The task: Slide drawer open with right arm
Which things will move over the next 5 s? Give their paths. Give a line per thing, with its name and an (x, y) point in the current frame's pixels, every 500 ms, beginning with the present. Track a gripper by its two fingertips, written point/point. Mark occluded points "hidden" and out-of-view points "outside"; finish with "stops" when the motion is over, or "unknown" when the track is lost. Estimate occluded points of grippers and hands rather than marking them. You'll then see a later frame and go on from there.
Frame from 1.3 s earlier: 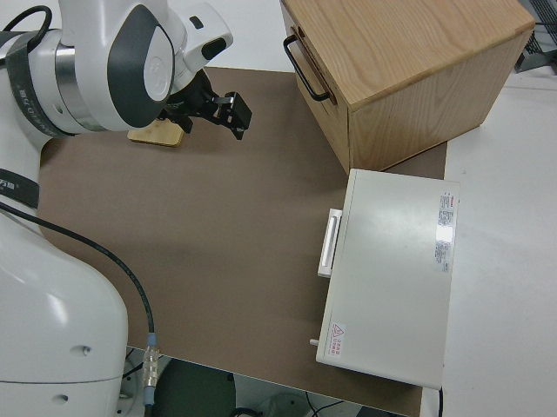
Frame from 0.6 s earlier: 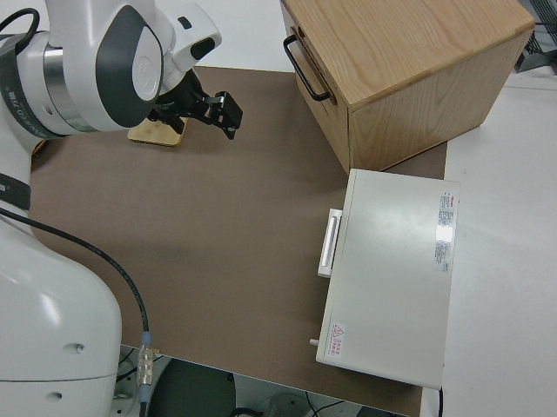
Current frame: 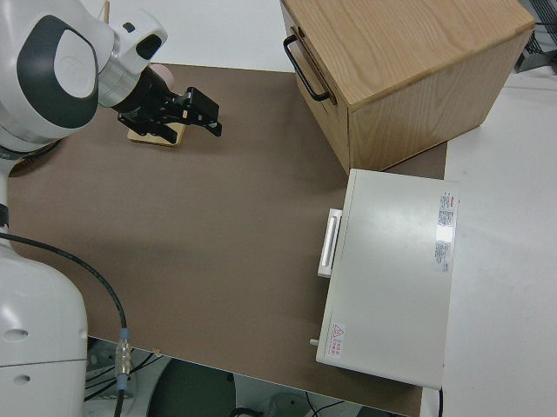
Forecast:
wooden drawer with black handle: (372, 43) (372, 43) (372, 43) (372, 43) (372, 43) (372, 43) (371, 44) (366, 46) (361, 48) (352, 53) (325, 66)
robot's right gripper: (220, 134)/(178, 139) (213, 121)/(186, 140) (208, 94)/(197, 124) (217, 80)/(218, 108) (242, 67)/(243, 92) (264, 54)/(265, 81) (288, 46)/(289, 74) (309, 43)/(310, 67) (307, 49)/(307, 61) (292, 56)/(292, 68) (262, 71)/(264, 82)

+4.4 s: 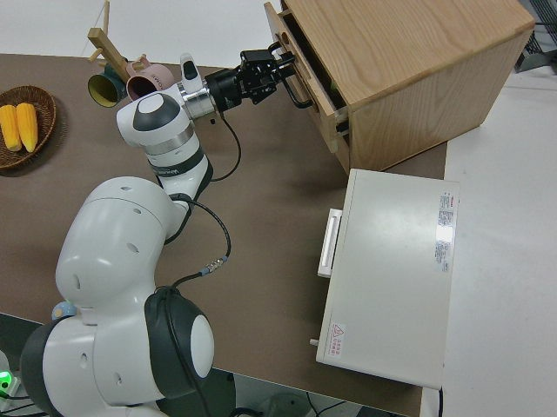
wooden drawer with black handle: (357, 50) (331, 63) (305, 76) (281, 88) (264, 97) (262, 98) stops
small green packet: hidden hidden (279, 109) (266, 117) (248, 125) (246, 126) stops
robot's right gripper: (295, 55)/(295, 67) (269, 67)/(271, 79) (237, 84)/(240, 95) (213, 96)/(216, 107) (188, 109)/(192, 120) (169, 108)/(179, 129) (145, 123)/(157, 147) (136, 132)/(146, 156) (129, 152)/(123, 173) (149, 159)/(122, 169) (194, 160)/(150, 160)

